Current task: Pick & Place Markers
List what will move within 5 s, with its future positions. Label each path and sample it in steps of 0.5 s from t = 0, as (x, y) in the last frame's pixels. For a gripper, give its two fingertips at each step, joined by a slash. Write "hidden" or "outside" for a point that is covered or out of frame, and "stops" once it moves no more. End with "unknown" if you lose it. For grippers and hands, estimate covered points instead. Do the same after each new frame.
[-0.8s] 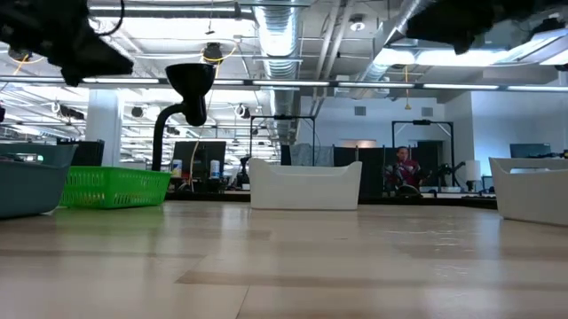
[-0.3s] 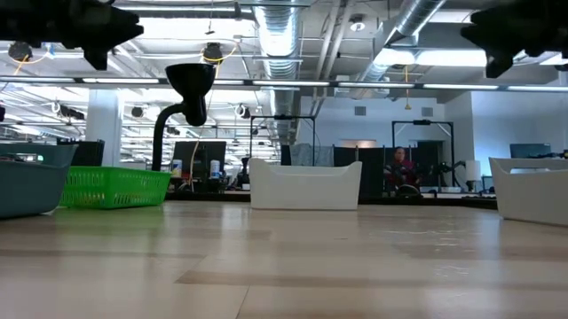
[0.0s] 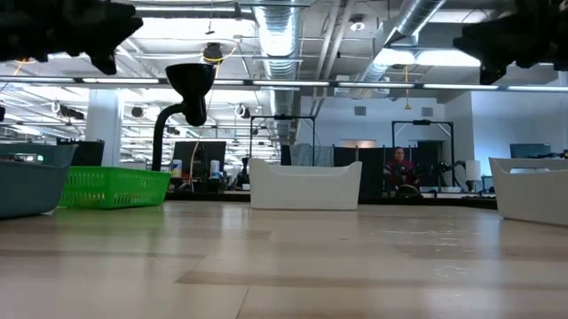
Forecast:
robot's left gripper: (143, 22)/(137, 13) (146, 30)/(139, 21) (152, 46)/(146, 39) (156, 60)/(150, 54) stops
robot's right gripper: (462, 33)/(454, 43) (456, 55)/(448, 63) (453, 59)/(446, 66) stops

